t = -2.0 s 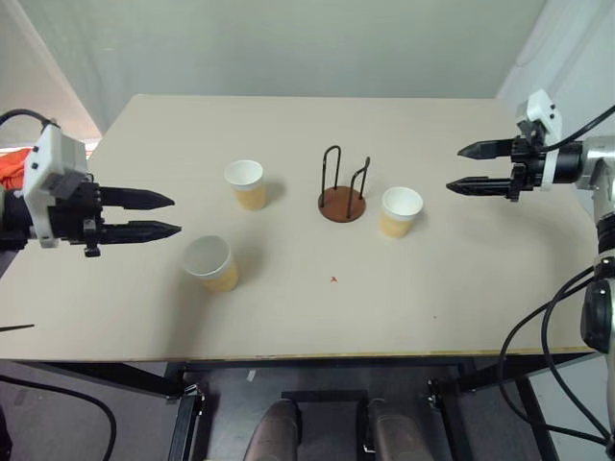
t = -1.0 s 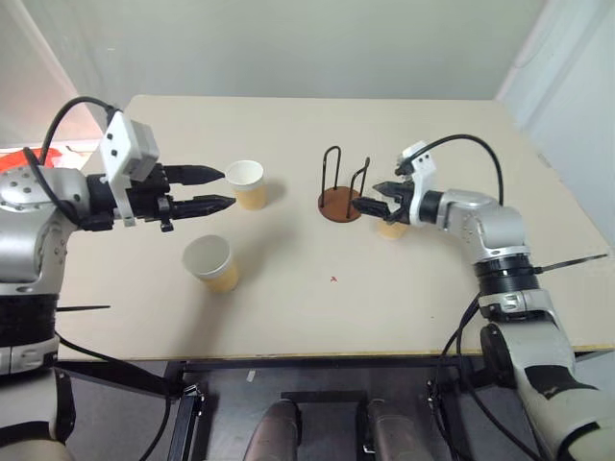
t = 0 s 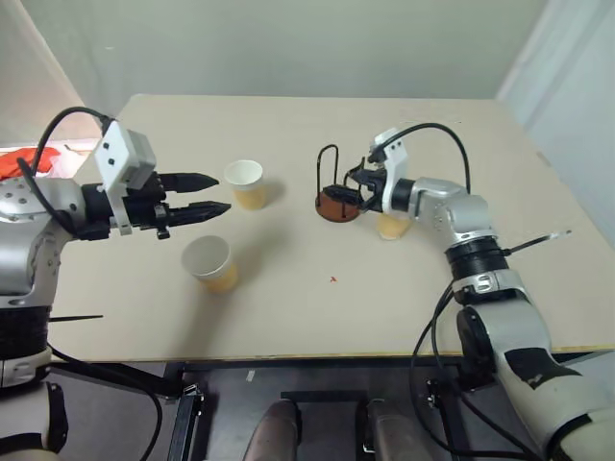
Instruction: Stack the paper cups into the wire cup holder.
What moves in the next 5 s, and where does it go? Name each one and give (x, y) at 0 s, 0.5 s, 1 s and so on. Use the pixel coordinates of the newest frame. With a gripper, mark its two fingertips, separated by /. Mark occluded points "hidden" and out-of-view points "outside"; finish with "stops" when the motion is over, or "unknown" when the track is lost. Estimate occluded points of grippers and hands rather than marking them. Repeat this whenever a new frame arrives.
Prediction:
wire cup holder with wooden base: (339, 188) (338, 188) (342, 218) (329, 261) (336, 275) (332, 274) (335, 276) (335, 276) (332, 277) stops
paper cup with tan sleeve: (398, 213) (400, 214) (402, 214) (397, 213) (402, 214) (396, 212) (401, 212) (390, 209) (339, 226) (336, 249) (332, 268)
left gripper: (219, 181)/(232, 206) (214, 181)/(226, 206) (216, 198)/(222, 226) (228, 234)/(225, 266) (233, 226)/(232, 256) (247, 195)/(250, 226) (254, 196)/(258, 225) (243, 201)/(248, 230) (235, 218)/(237, 248) (227, 227)/(227, 257) (205, 247)/(200, 278)
right gripper: (347, 173)/(322, 189) (337, 173)/(324, 183) (341, 206)/(336, 211) (330, 260)/(328, 267) (353, 257)/(363, 293) (408, 187)/(413, 232) (402, 204)/(405, 236) (396, 209)/(392, 222) (358, 222)/(354, 240) (342, 227)/(351, 250) (309, 179)/(322, 234)

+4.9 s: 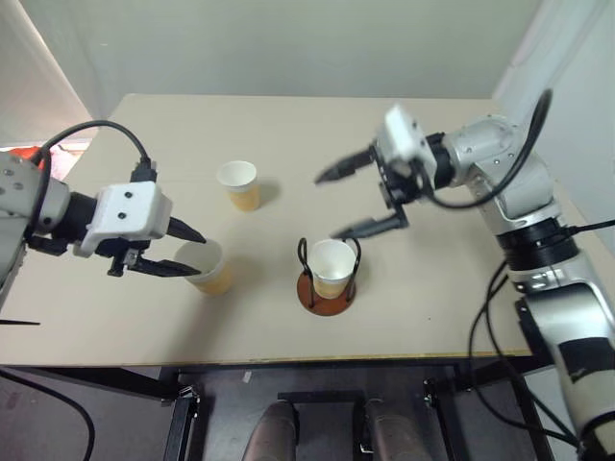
wire cup holder with wooden base: (328, 279) (328, 279) (328, 279) (337, 279) (341, 279) (348, 282) (355, 285) (356, 285) stops
paper cup with tan sleeve: (332, 268) (332, 268) (332, 268) (341, 269) (346, 271) (354, 274) (361, 277) stops
paper cup with tan sleeve: (205, 266) (205, 266) (202, 269) (225, 212) (278, 192) (320, 215) (363, 238) (364, 251) (364, 264) stops
paper cup with tan sleeve: (240, 185) (241, 185) (241, 185) (253, 184) hidden hidden (268, 186) stops
left gripper: (207, 241)/(202, 273) (201, 269)/(194, 298) (201, 284)/(201, 294) (215, 220)/(227, 238) (264, 195)/(277, 220) (306, 218)/(312, 240) (349, 241)/(347, 260) (320, 211)/(320, 231) (283, 170)/(284, 191) (270, 166)/(272, 189) (270, 179)/(270, 200)
right gripper: (314, 181)/(331, 237) (288, 167)/(288, 223) (289, 168)/(286, 224) (382, 201)/(380, 255) (437, 222)/(433, 281) (461, 215)/(452, 278) (486, 207)/(471, 276) (471, 205)/(454, 268) (456, 196)/(437, 254) (447, 184)/(421, 232) (449, 193)/(420, 241)

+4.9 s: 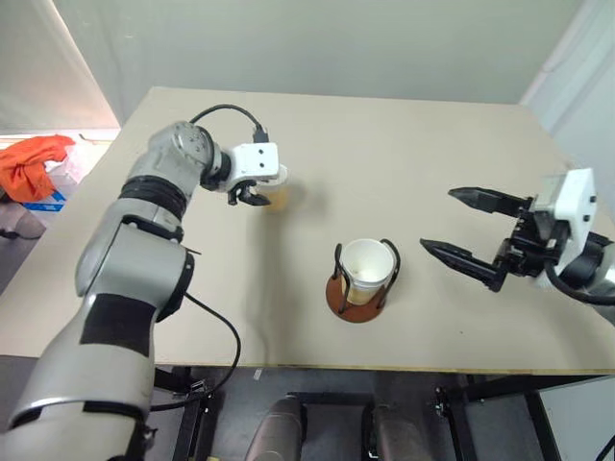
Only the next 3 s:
paper cup with tan sleeve: (272, 187) (268, 179) (308, 195) (349, 211) (375, 229) (371, 234) (363, 261)
left gripper: (271, 179)/(271, 203) (266, 182)/(267, 188) (299, 198)/(299, 206) (333, 213)/(331, 224) (356, 230)/(352, 240) (353, 235)/(349, 244) (360, 207)/(336, 233)
right gripper: (448, 192)/(419, 240) (453, 196)/(423, 243) (472, 215)/(445, 263) (491, 234)/(468, 284) (505, 244)/(481, 294) (512, 242)/(484, 289) (484, 221)/(463, 270)

